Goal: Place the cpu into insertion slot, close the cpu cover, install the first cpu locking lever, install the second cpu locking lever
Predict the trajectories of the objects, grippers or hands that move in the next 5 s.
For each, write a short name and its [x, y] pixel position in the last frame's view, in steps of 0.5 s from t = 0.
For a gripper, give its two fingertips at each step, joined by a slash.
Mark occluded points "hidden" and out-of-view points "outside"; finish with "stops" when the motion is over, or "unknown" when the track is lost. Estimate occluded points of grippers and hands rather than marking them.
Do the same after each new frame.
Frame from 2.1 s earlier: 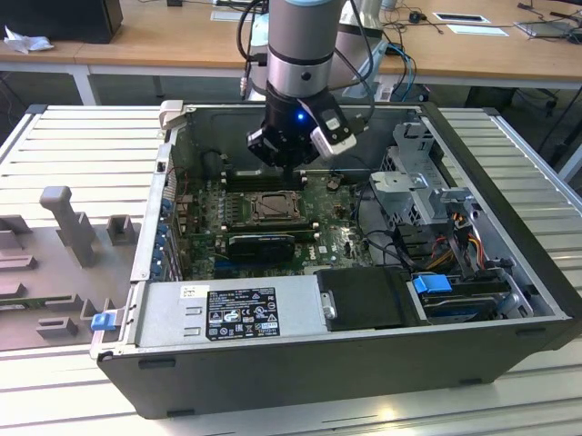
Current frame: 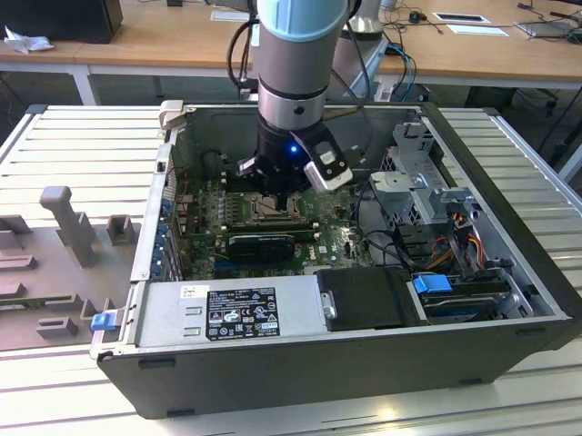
gripper: [282, 207]/[281, 207] [270, 209]/[270, 209] [267, 216]/[266, 216] [262, 218]/[262, 218] [261, 218]/[261, 218] [257, 217]/[256, 217] [253, 220]/[253, 220] stops

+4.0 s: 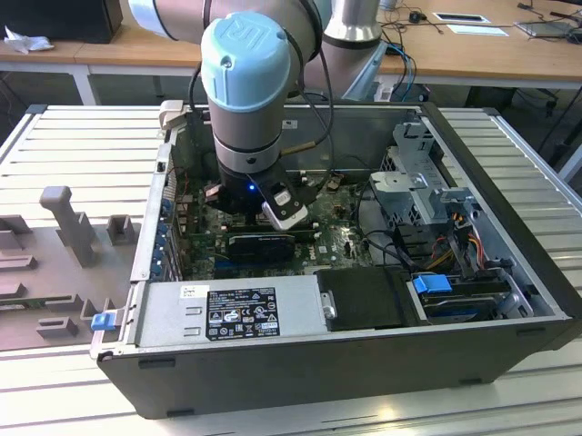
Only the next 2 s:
gripper: [251, 221]/[251, 221] [251, 219]/[251, 219] [251, 220]/[250, 220] [250, 214]/[249, 214] [250, 207]/[249, 208]

